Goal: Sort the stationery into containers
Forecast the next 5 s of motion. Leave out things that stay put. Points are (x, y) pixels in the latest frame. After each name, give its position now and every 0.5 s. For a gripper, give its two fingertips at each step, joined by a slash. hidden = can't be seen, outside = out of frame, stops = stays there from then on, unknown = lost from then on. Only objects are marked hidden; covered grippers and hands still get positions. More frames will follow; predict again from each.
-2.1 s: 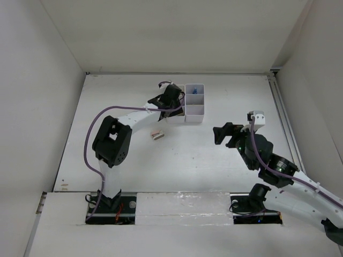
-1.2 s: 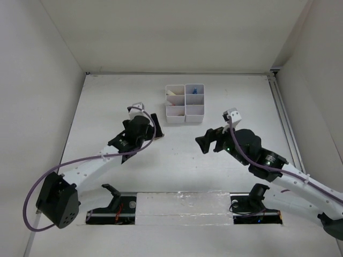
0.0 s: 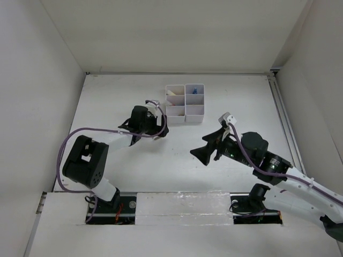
pink and white mini stapler: (158, 135) hidden hidden hidden hidden hidden hidden (181, 134) (175, 132) stops
robot's left gripper: (153, 126)/(168, 130) (153, 133)/(169, 136) (152, 134)/(169, 137) (154, 134)/(167, 136) (159, 135)/(165, 136) (164, 133)/(169, 133) (174, 143)/(178, 145) (175, 138)/(179, 140) (172, 135)/(176, 137) stops
robot's right gripper: (190, 151)/(201, 138) (191, 152)/(203, 139) (192, 151)/(203, 138) (192, 151)/(204, 138) (193, 150)/(204, 138) (194, 150)/(206, 137) (200, 143)/(214, 134) (208, 127)/(223, 126) (187, 126)/(201, 126) (176, 127)/(187, 126) (173, 132)/(181, 131)

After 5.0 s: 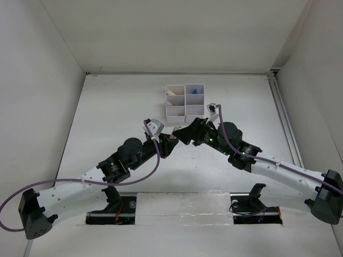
robot's left gripper: (173, 136)/(177, 139) (174, 137)/(178, 140) (166, 132)/(184, 141) (141, 132)/(162, 130) (133, 135)/(155, 134) (137, 136)/(159, 136) (141, 136)/(162, 138) (143, 137)/(164, 140) (145, 137)/(166, 141) stops
robot's right gripper: (173, 132)/(181, 131) (173, 131)/(177, 131) (177, 126)/(181, 126) (195, 107)/(200, 110) (200, 109)/(204, 113) stops

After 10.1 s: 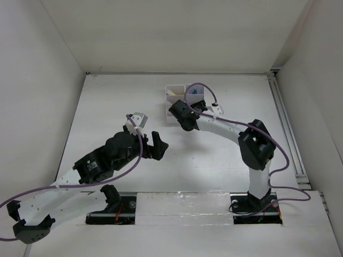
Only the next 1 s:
robot's left gripper: (148, 138)/(167, 144) (140, 137)/(161, 139) (108, 136)/(130, 127)
robot's right gripper: (196, 107)/(200, 116) (199, 111)/(210, 126) (226, 130)/(244, 136)

